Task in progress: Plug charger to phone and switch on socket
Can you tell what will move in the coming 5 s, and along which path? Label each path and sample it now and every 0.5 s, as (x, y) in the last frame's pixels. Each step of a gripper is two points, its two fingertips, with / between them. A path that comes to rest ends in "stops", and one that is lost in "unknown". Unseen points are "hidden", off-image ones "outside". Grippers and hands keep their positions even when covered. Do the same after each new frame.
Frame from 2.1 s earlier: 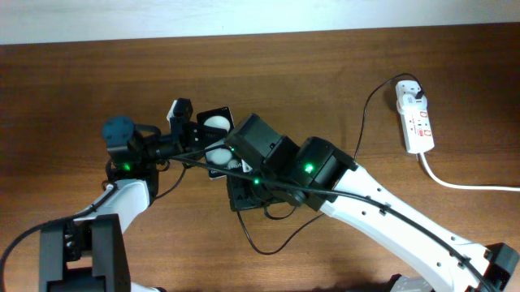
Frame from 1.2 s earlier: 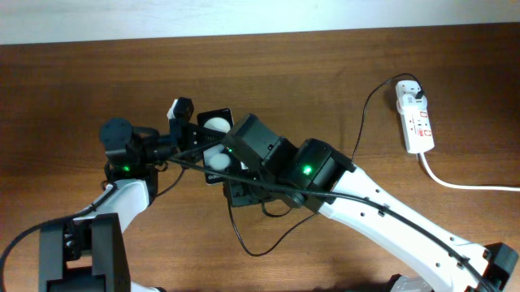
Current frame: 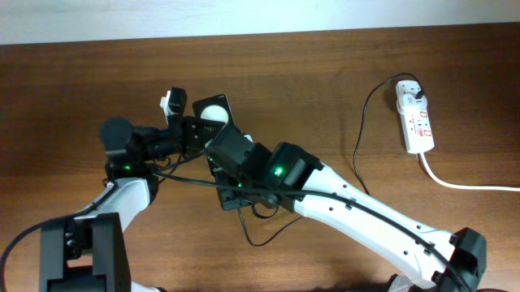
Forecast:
black smartphone: (218, 133) (241, 148) (250, 149) (258, 149) (263, 156) stops
black charging cable: (331, 179) (334, 183) (336, 182) (339, 182) stops
robot's left gripper: (227, 129)/(227, 129) (247, 146)/(247, 146) (257, 144)/(257, 144) (273, 133)/(273, 133) (268, 155)/(271, 154) (264, 154)/(281, 143) (255, 157)/(277, 146) (258, 155)/(285, 153) (256, 154)/(284, 153) (224, 153)/(257, 153) (168, 126)/(211, 125)
robot's right gripper: (229, 191)/(234, 190) (270, 176)/(289, 172) (383, 202)/(407, 202) (416, 223)/(446, 223) (401, 221)/(436, 222) (370, 223)/(420, 228) (370, 223)/(420, 228) (367, 225)/(417, 230) stops

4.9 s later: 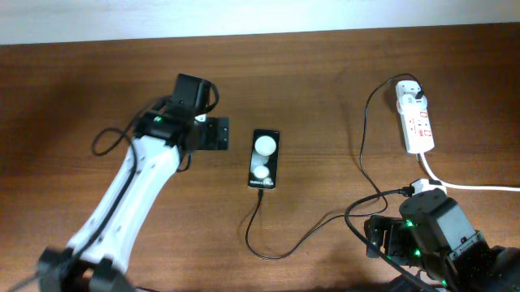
robot's left gripper: (181, 135)/(221, 134) (107, 156)/(162, 150) (88, 180)/(146, 170) (27, 241)/(90, 212) outside/(101, 274) outside outside outside/(72, 287) (84, 216)/(124, 196) (120, 207)/(153, 187) (122, 208)/(156, 189)

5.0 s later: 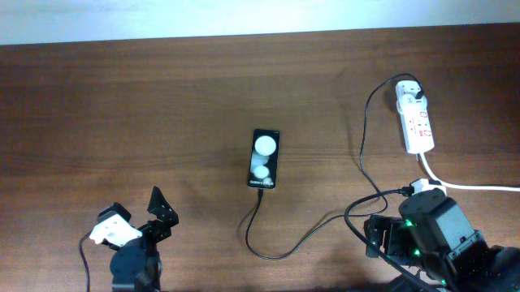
robot's right gripper: (366, 225)/(416, 230) (367, 225)/(416, 230) (382, 194)/(435, 203) (393, 164)/(446, 179) (420, 174)/(464, 200) (402, 183)/(437, 203) (406, 184)/(439, 205) (398, 188)/(432, 209) (405, 188)/(437, 211) (399, 173)/(428, 194) (392, 167)/(424, 180)

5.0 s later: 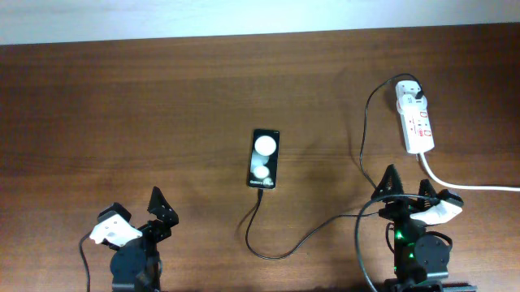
robot's left gripper: (123, 209)/(156, 189) (123, 209)/(156, 189) (123, 209)/(156, 189) (112, 192)/(151, 177) (143, 183)/(187, 188) stops
robot's right gripper: (392, 167)/(424, 180) (379, 171)/(420, 176) (378, 171)/(420, 176) (379, 171)/(420, 176) (378, 171)/(420, 176) (378, 171)/(420, 176) (378, 171)/(420, 176) (378, 171)/(420, 176) (379, 170)/(420, 175) (364, 137)/(404, 142) (418, 122)/(418, 122)

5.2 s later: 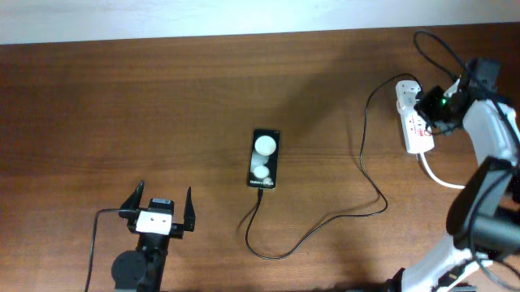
robot's right gripper: (420, 111)/(420, 111) (429, 113)/(429, 113) (425, 112)/(425, 112) (424, 111)/(425, 112) (423, 113)/(423, 113) (422, 113)/(422, 113) (419, 115)/(419, 115) (422, 115)/(422, 115) (425, 110)/(425, 110) (426, 121)/(427, 121) (443, 103)/(443, 103)

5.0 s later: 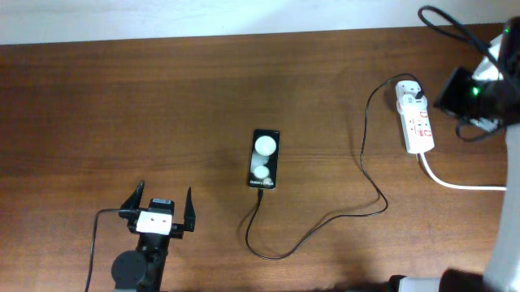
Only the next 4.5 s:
robot's right gripper: (443, 103)/(443, 103) (458, 188)/(459, 189) (426, 239)/(485, 252) (398, 230)/(447, 239) (382, 193)/(427, 190) (374, 167)/(417, 161) (369, 173)/(409, 174) stops

